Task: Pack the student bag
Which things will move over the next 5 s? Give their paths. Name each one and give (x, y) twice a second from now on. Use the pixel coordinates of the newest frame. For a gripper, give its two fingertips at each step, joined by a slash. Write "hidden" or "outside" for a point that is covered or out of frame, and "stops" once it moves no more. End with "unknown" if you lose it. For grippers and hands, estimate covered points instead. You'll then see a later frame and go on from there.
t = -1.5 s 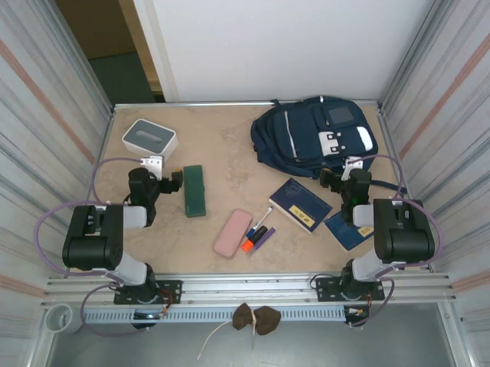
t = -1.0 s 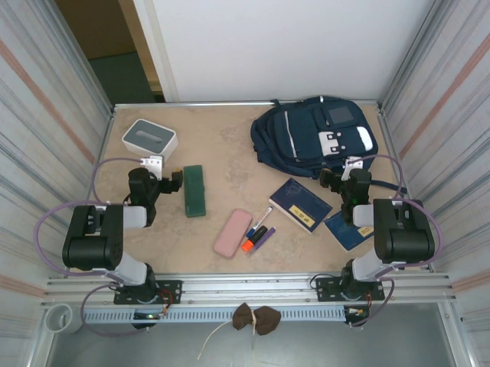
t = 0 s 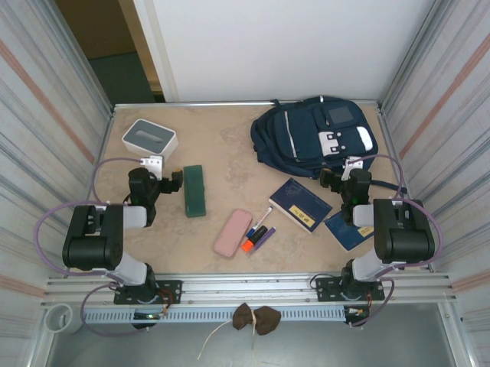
navy backpack: (314, 136) (314, 136) (314, 136) (312, 136) (309, 135) (287, 140) (276, 142) (276, 142) (273, 139) stops
left gripper: (181, 171)/(181, 175) (201, 165)/(201, 170) (220, 160)/(220, 165) (224, 169)/(224, 174) (217, 175)/(217, 180) (212, 176)/(212, 182) (222, 182)/(222, 188) (244, 195)/(242, 200) (253, 198)/(251, 203) (257, 191)/(255, 195) (258, 176)/(257, 180)
right gripper: (323, 175)/(324, 170) (302, 168)/(303, 162) (282, 161)/(283, 154) (273, 163)/(271, 156) (268, 161)/(266, 157) (250, 164)/(247, 159) (260, 170)/(259, 164) (302, 176)/(305, 170) (308, 166)/(312, 171) (308, 148)/(313, 153) (309, 148)/(313, 153)

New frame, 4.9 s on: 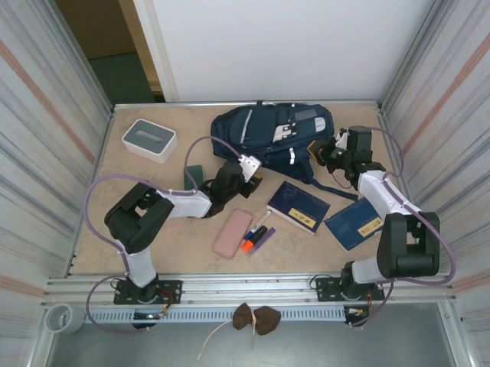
navy backpack: (273, 136) (274, 138) (274, 139) (278, 139) (281, 139) (279, 140) (278, 141) (276, 144) (274, 146) (276, 146) (279, 145)
left gripper: (260, 176)/(259, 180) (250, 176)/(248, 180) (240, 176)/(238, 180) (244, 178)/(242, 181) (260, 179)/(258, 182) (260, 181)/(258, 184) (256, 182)/(255, 185) (248, 179)/(246, 182) (239, 176)/(238, 179) (239, 171)/(238, 174) (239, 167)/(238, 171)
right gripper: (308, 148)/(312, 153) (312, 150)/(317, 155) (317, 152)/(321, 156) (325, 147)/(332, 156) (324, 146)/(336, 163) (297, 164)/(311, 182) (279, 168)/(290, 185) (279, 168)/(286, 181) (278, 167)/(282, 176) (263, 172)/(266, 176) (256, 174)/(259, 177)

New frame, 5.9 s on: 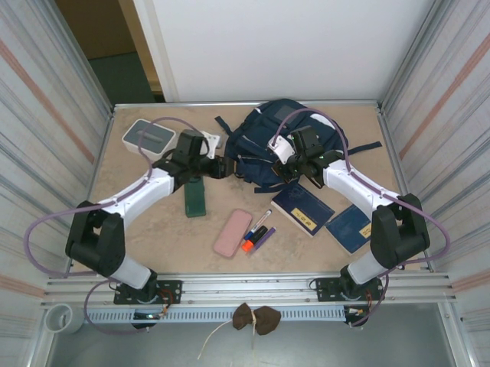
navy backpack: (285, 143) (286, 143) (286, 143) (286, 143) (286, 143) (284, 145) (282, 146) (280, 148) (277, 148) (278, 150) (280, 153)
left gripper: (234, 163)/(234, 170) (248, 163)/(245, 174) (249, 163)/(245, 173) (246, 163)/(244, 167) (239, 163)/(238, 166) (234, 163)/(233, 166) (233, 164)/(232, 167) (230, 163)/(230, 166) (223, 160)/(222, 163) (230, 163)/(229, 166) (235, 165)/(234, 168)
right gripper: (273, 170)/(276, 173) (273, 170)/(276, 173) (272, 170)/(275, 173) (272, 171)/(275, 174) (272, 171)/(275, 174) (270, 174)/(274, 172) (260, 175)/(264, 171) (249, 174)/(252, 170) (255, 171)/(258, 170) (256, 171)/(263, 162) (248, 172)/(256, 160)

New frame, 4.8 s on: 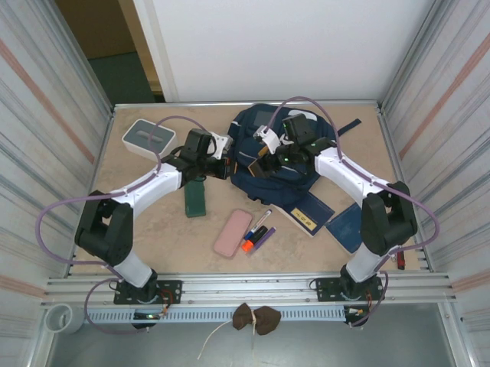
navy backpack: (280, 153) (279, 152) (278, 154) (278, 154) (276, 153) (273, 152) (271, 152) (270, 153) (270, 153) (264, 151) (251, 147)
left gripper: (236, 165)/(235, 168) (234, 164)/(234, 167) (229, 159)/(228, 162) (240, 162)/(239, 165) (228, 154)/(227, 159) (237, 157)/(235, 162) (252, 161)/(248, 169) (269, 176)/(264, 183) (274, 177)/(269, 182) (261, 155)/(258, 158) (245, 137)/(243, 143)
right gripper: (250, 170)/(261, 153) (245, 174)/(249, 171) (258, 173)/(261, 168) (252, 176)/(263, 158) (253, 172)/(258, 164) (271, 168)/(274, 162) (294, 164)/(296, 159) (298, 176)/(300, 171) (299, 180)/(300, 174) (302, 179)/(303, 173) (306, 186)/(308, 179)

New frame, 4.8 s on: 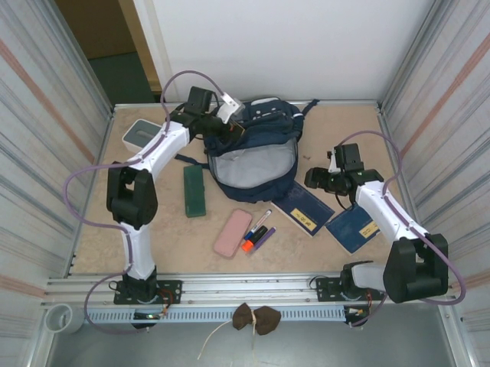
navy backpack: (253, 149) (247, 144) (245, 144) (245, 143) stops
thick navy book with yellow label: (302, 209) (302, 209) (302, 209) (302, 209) (298, 209) (297, 210) (297, 210) (297, 207) (301, 203) (304, 195) (309, 186)
left gripper: (243, 131)/(240, 135) (248, 145)/(246, 155) (283, 199)/(281, 209) (302, 206)/(299, 216) (306, 197)/(304, 206) (299, 196)/(296, 207) (295, 202)/(290, 213) (288, 194)/(285, 205) (291, 191)/(289, 200) (287, 182)/(286, 190) (272, 164)/(271, 172)
right gripper: (306, 181)/(308, 175) (306, 193)/(309, 185) (305, 184)/(322, 193) (304, 187)/(324, 199) (307, 202)/(321, 215) (305, 205)/(320, 218) (305, 206)/(320, 219) (309, 206)/(319, 215) (309, 202)/(318, 212) (303, 194)/(313, 203) (308, 185)/(314, 191)

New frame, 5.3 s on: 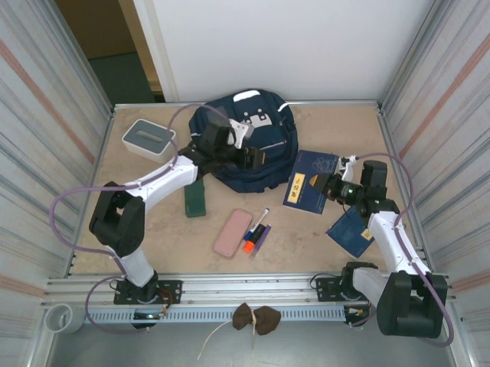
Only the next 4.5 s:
thick navy book with yellow label: (311, 182) (304, 180) (296, 178) (286, 173) (257, 147) (248, 139) (247, 137) hidden hidden hidden
thin blue book with yellow label: (355, 231) (355, 231) (355, 231) (355, 231) (355, 231) (355, 231) (355, 231) (355, 231) (346, 228) (328, 224)
left gripper: (264, 154)/(263, 162) (257, 143)/(256, 150) (252, 134)/(250, 139) (247, 126)/(245, 129) (247, 120)/(244, 123) (247, 117)/(245, 121) (249, 118)/(247, 122) (244, 129)/(242, 136) (240, 147)/(239, 156) (243, 166)/(243, 175)
right gripper: (311, 180)/(315, 185) (304, 178)/(308, 182) (297, 175)/(300, 180) (288, 170)/(291, 174) (262, 145)/(265, 149) (254, 138)/(259, 145) (267, 141)/(273, 149) (287, 163)/(291, 162) (295, 186)/(300, 183) (298, 198)/(305, 201)

